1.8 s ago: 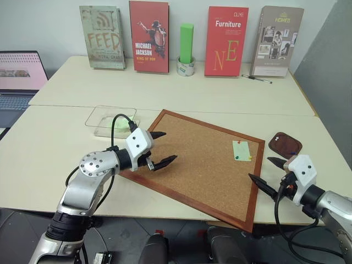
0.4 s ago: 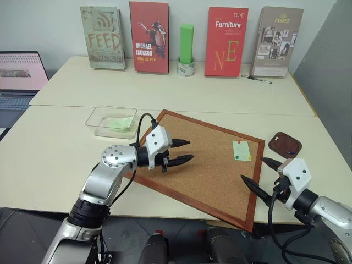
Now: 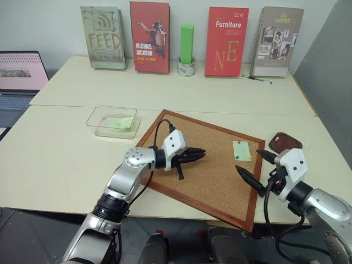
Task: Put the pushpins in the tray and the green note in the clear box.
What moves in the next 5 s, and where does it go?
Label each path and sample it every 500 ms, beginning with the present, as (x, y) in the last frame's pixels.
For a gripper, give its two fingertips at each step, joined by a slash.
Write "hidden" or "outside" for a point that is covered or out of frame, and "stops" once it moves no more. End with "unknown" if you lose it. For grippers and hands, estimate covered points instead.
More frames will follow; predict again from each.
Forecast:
red pushpin: (239, 142) (239, 142) (239, 142) (239, 142) (239, 139) hidden hidden (278, 140) stops
left gripper: (206, 151)/(206, 154) (208, 157)/(208, 160) (208, 161)/(208, 163) stops
right gripper: (256, 150)/(235, 166) (253, 139)/(233, 150) (249, 134)/(233, 141) (243, 136)/(235, 141) (239, 135)/(236, 137) (252, 131)/(250, 132) (275, 138)/(273, 139) (284, 140)/(279, 145) (282, 136)/(272, 142) (271, 145)/(256, 151) (258, 150)/(249, 154)

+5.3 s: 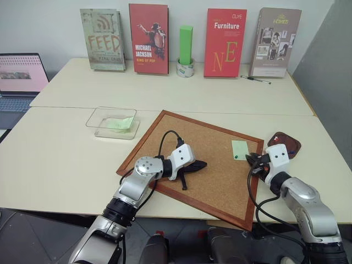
right gripper: (251, 153)/(245, 156) (252, 148)/(249, 150) (261, 143)/(259, 144) (282, 142)/(281, 143) (282, 141)/(280, 142) (285, 139)/(281, 142) (290, 137)/(279, 143) (293, 135)/(277, 142) (284, 129)/(268, 132) (241, 151)/(231, 157) (238, 153)/(234, 156)

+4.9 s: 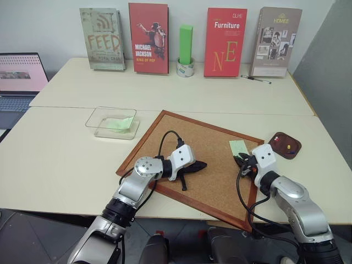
green paper note: (239, 150) (241, 150) (239, 140) (237, 133) hidden hidden hidden (215, 126) (213, 133) (210, 144) (209, 144)
left gripper: (207, 164)/(207, 166) (207, 164)/(207, 166) (204, 159)/(204, 163) (199, 140)/(201, 154) (205, 119)/(209, 141) (217, 116)/(221, 135) (219, 121)/(221, 129) (220, 128)/(221, 130) (216, 135)/(217, 137) (212, 146)/(212, 148) (211, 146)/(211, 147)
right gripper: (239, 153)/(233, 156) (237, 153)/(235, 155) (236, 136)/(234, 138) (230, 123)/(228, 126) (224, 118)/(223, 120) (218, 116)/(217, 118) (217, 116)/(216, 118) (218, 114)/(217, 116) (256, 118)/(255, 120) (279, 146)/(277, 148) (284, 139)/(275, 146)

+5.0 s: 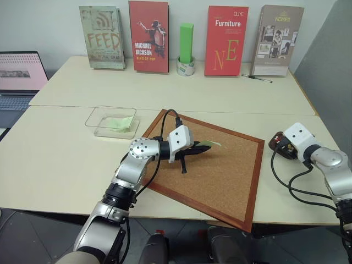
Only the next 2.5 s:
green paper note: (208, 144) (171, 131) (126, 115) (114, 108) (117, 117) (119, 122)
left gripper: (211, 146)/(211, 147) (174, 133)/(174, 134) (129, 117)/(130, 118) (115, 111)/(116, 113) (113, 109)/(119, 115) (111, 107)/(125, 121)
right gripper: (284, 138)/(274, 146) (245, 132)/(237, 144) (199, 125)/(192, 141) (184, 131)/(177, 147) (183, 128)/(177, 145) (183, 125)/(177, 142)

